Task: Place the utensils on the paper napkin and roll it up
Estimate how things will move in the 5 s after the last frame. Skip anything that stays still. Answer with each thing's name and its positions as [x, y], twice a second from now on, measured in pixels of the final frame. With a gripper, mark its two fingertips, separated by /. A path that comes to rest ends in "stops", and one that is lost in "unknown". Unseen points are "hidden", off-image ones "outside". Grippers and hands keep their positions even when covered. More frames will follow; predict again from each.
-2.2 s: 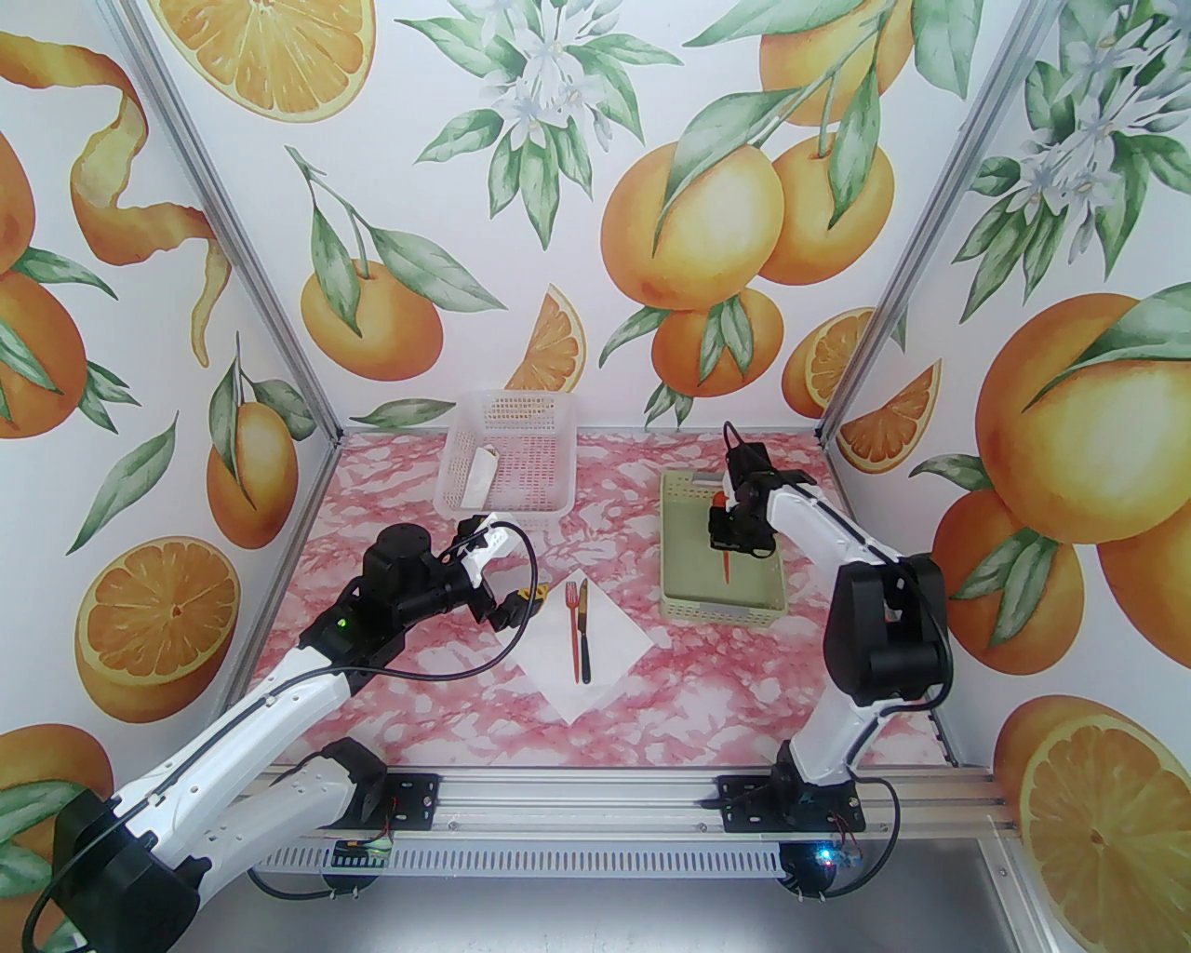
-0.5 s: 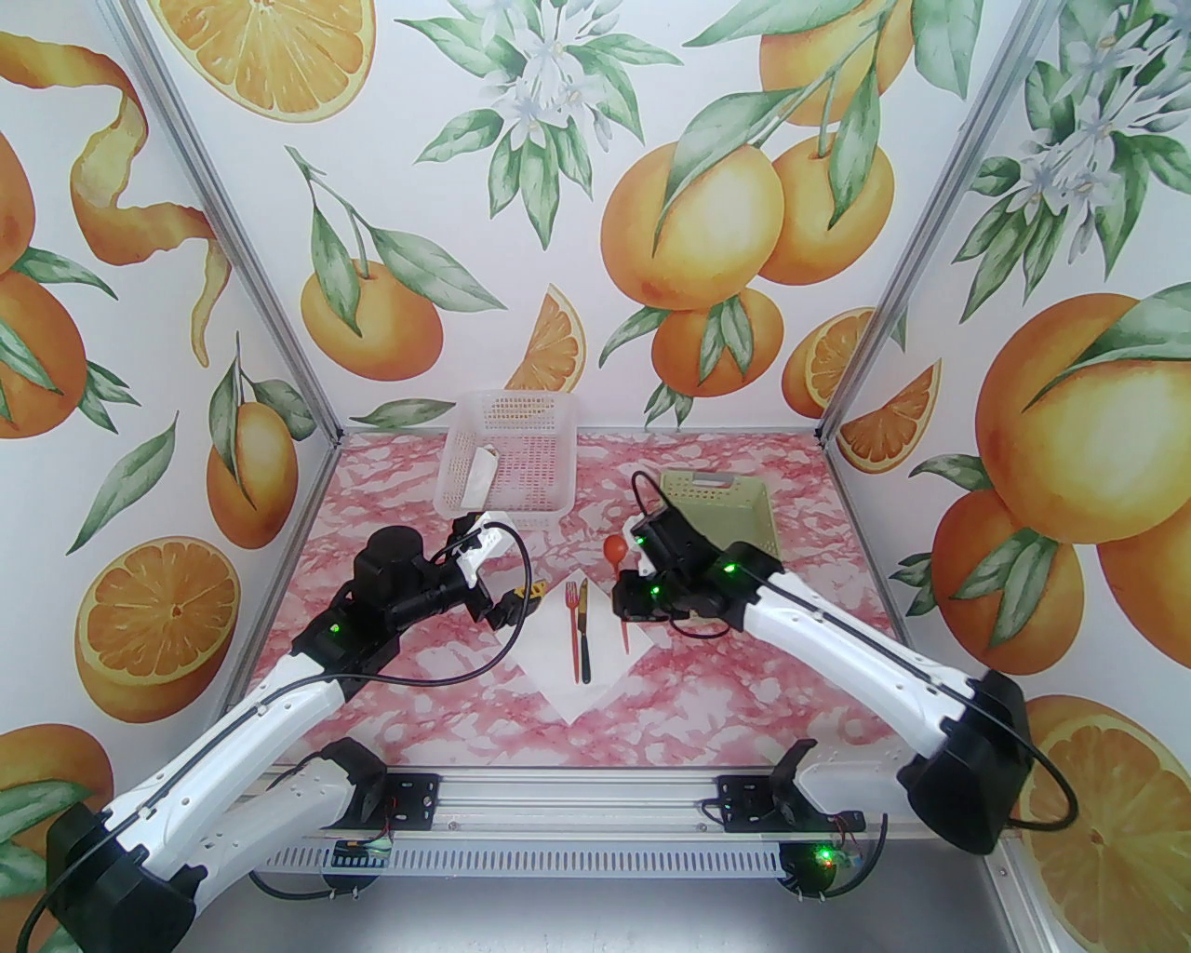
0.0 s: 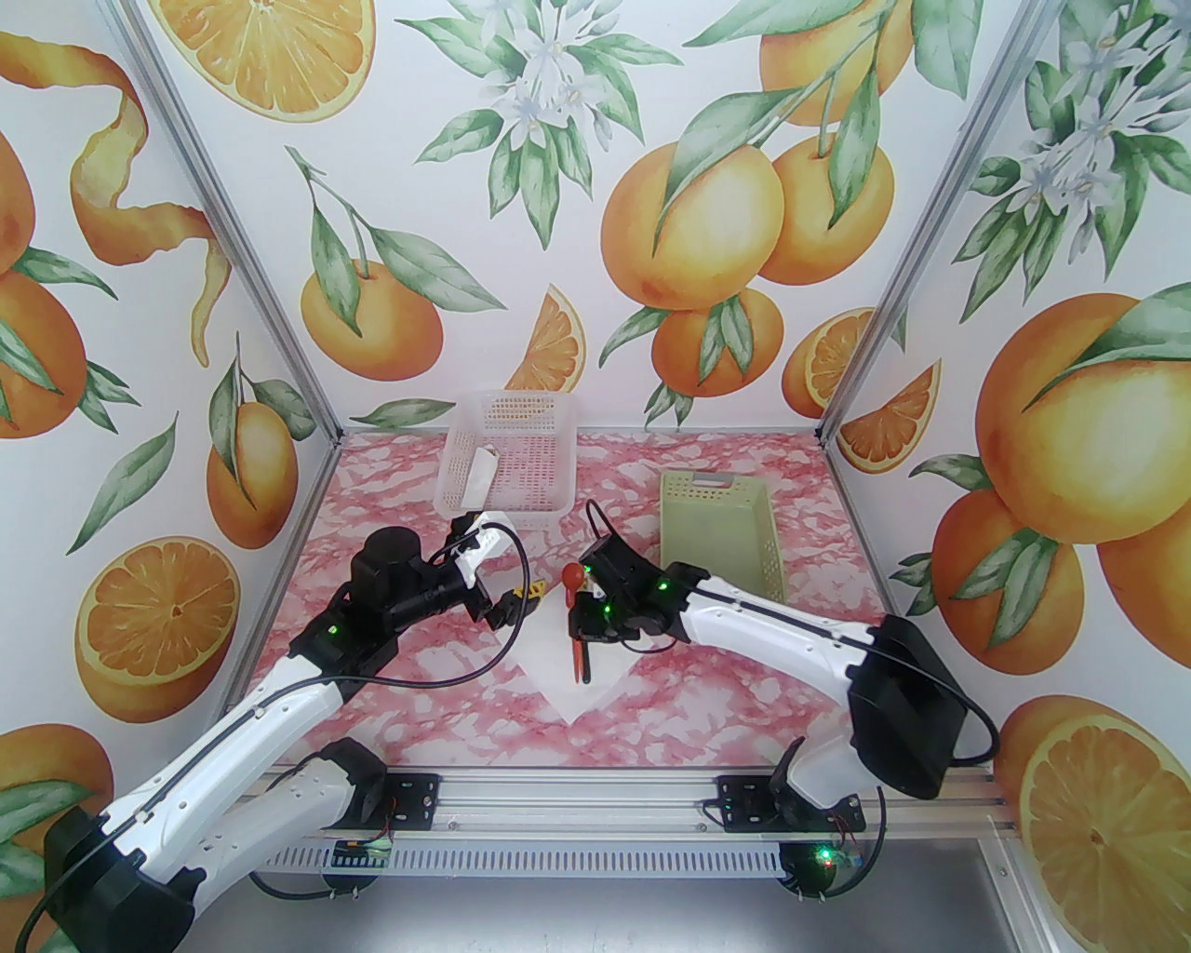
left gripper: [497, 517]/[547, 586] [497, 517]/[547, 586] [497, 517]/[547, 586] [497, 517]/[547, 586] [497, 518]/[546, 588] [499, 527]/[539, 598] [513, 560]/[531, 640] [539, 614]/[527, 714] [552, 638]/[536, 735] [563, 657]/[544, 748] [571, 665]/[549, 751]
right gripper: [571, 625]/[581, 625] [562, 636]/[572, 636] [561, 641]/[569, 641] [560, 642]/[570, 642] [557, 633]/[570, 633] [575, 609]/[588, 610] [616, 591]/[627, 593] [640, 579]/[649, 583] [655, 583]/[664, 587] [660, 589]/[669, 593] [662, 590]/[671, 594]

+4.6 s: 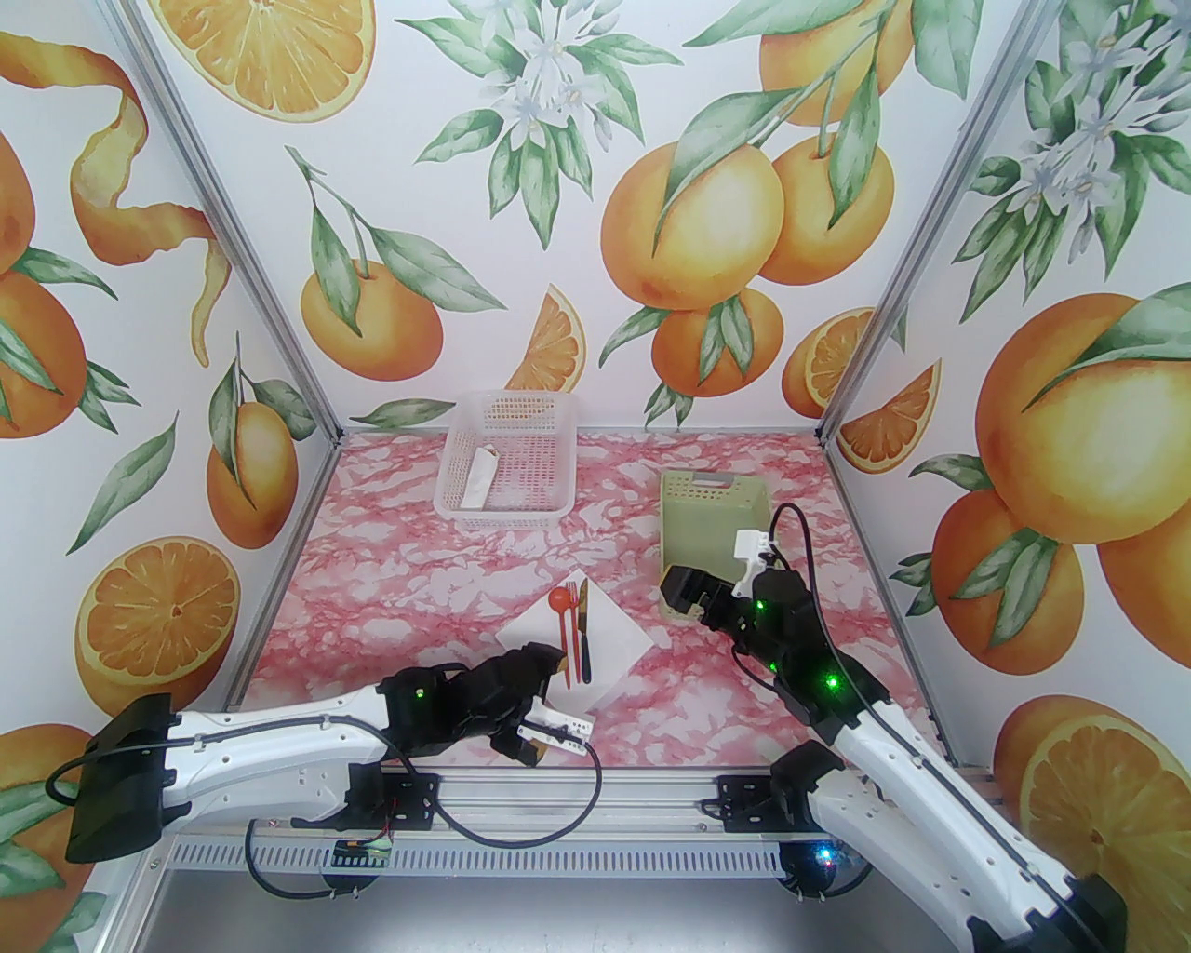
left gripper: [566, 661]/[545, 750] [572, 666]/[550, 751] [577, 664]/[557, 747] [581, 655]/[564, 739] [576, 649]/[566, 728] [571, 642]/[568, 717] [569, 631]/[568, 707] stops
right gripper: [661, 590]/[670, 594] [662, 590]/[671, 594] [663, 590]/[672, 594] [663, 590]/[672, 594] [660, 603]/[668, 608] [657, 616]/[664, 622] [637, 644]/[638, 651] [623, 669]/[624, 676] [609, 677]/[611, 685] stops

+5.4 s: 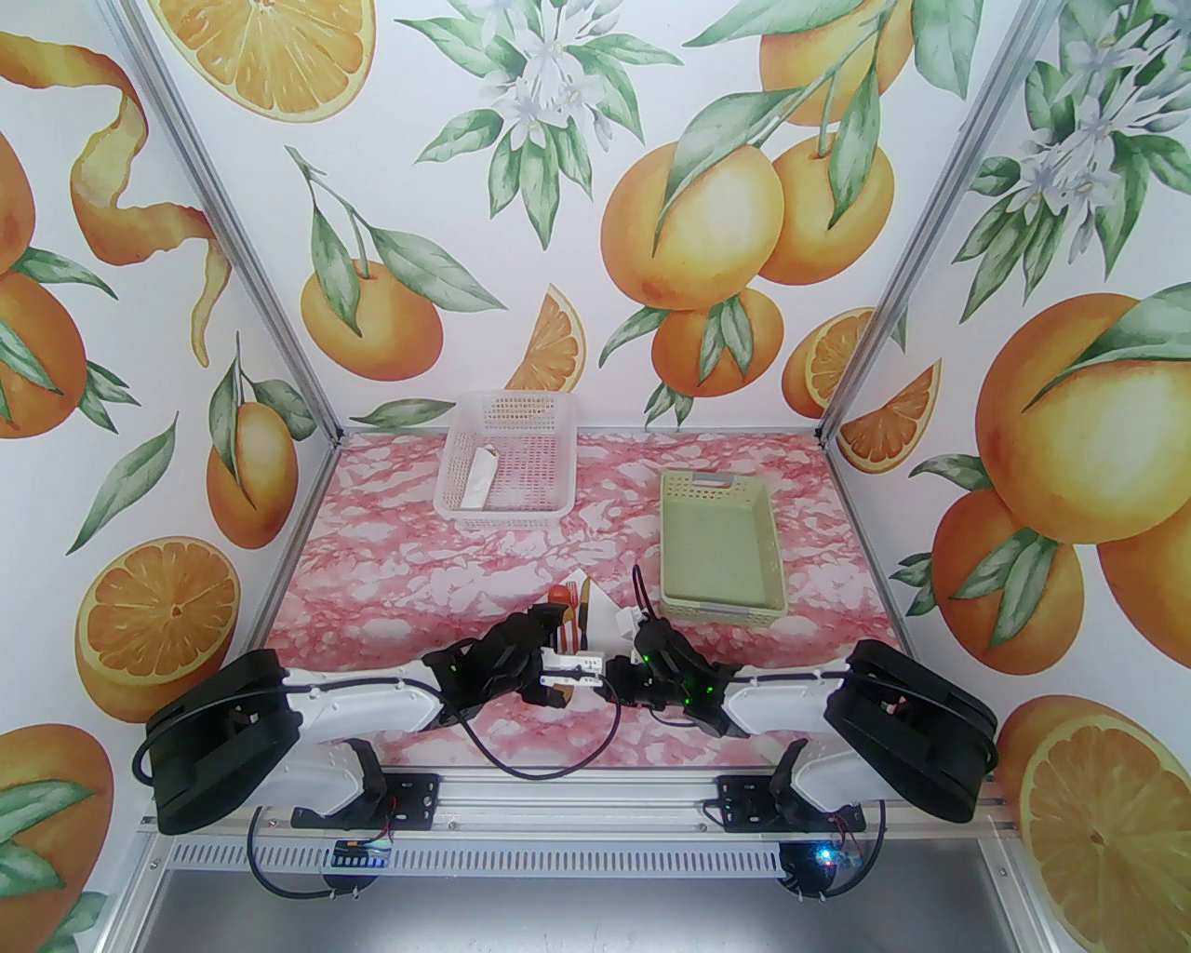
left gripper: [566, 620]/[571, 694] [552, 616]/[570, 668] [545, 646]/[559, 669] [547, 665]/[557, 679] [553, 672]/[561, 681] stops

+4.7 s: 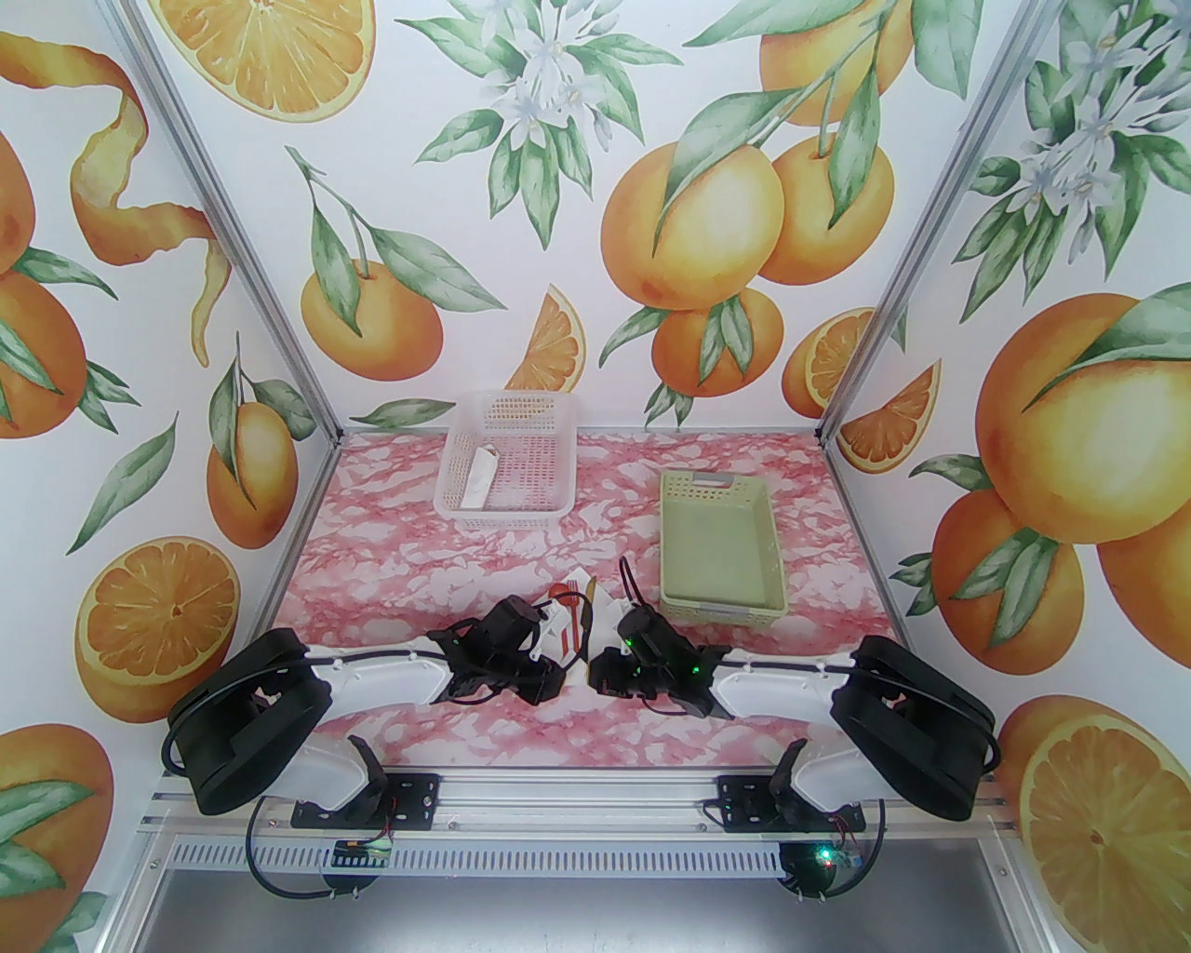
right gripper: [588, 670]/[590, 677] [589, 671]/[591, 679] [590, 672]/[592, 679] [590, 672]/[592, 679] [590, 672]/[592, 679] [590, 672]/[592, 679] [592, 666]/[594, 674] [616, 652]/[621, 659] stops

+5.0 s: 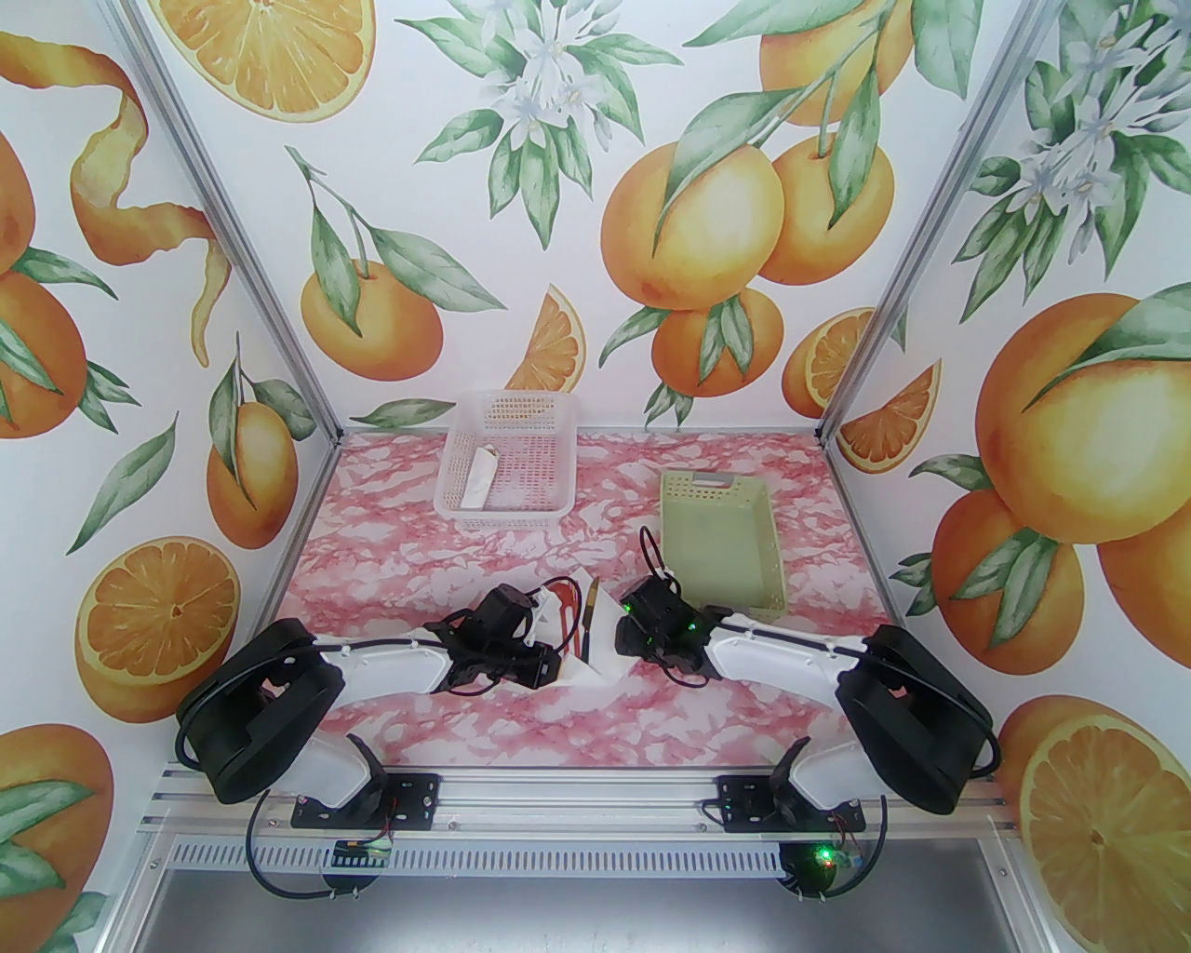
right gripper: [618, 644]/[622, 650] [596, 638]/[597, 646] [587, 641]/[589, 648] [586, 638]/[589, 646] [599, 634]/[603, 641] [616, 637]/[620, 644] [622, 640]/[626, 647] [596, 639]/[598, 646] [569, 637]/[571, 645] [553, 637]/[555, 644] [548, 636]/[550, 643]

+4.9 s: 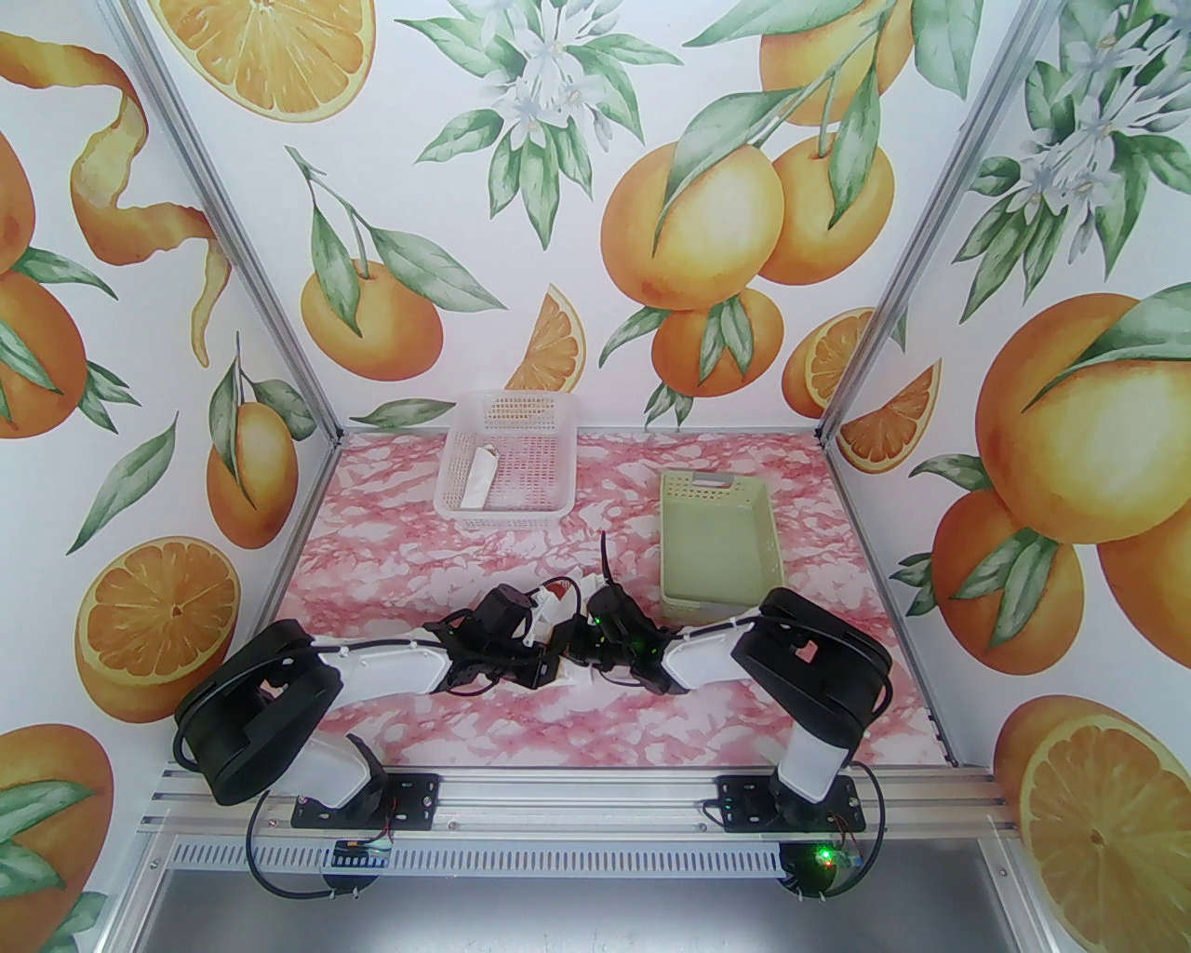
left gripper: [556, 661]/[558, 668] [540, 642]/[542, 650] [535, 624]/[537, 631] [533, 617]/[535, 624] [534, 625]/[536, 632] stops
right gripper: [549, 637]/[551, 644] [543, 633]/[545, 640] [538, 629]/[539, 637] [537, 629]/[539, 636] [541, 631]/[543, 638] [549, 628]/[551, 635] [590, 625]/[593, 633] [589, 627]/[597, 634] [547, 631]/[562, 635] [539, 635]/[563, 638] [543, 642]/[568, 644]

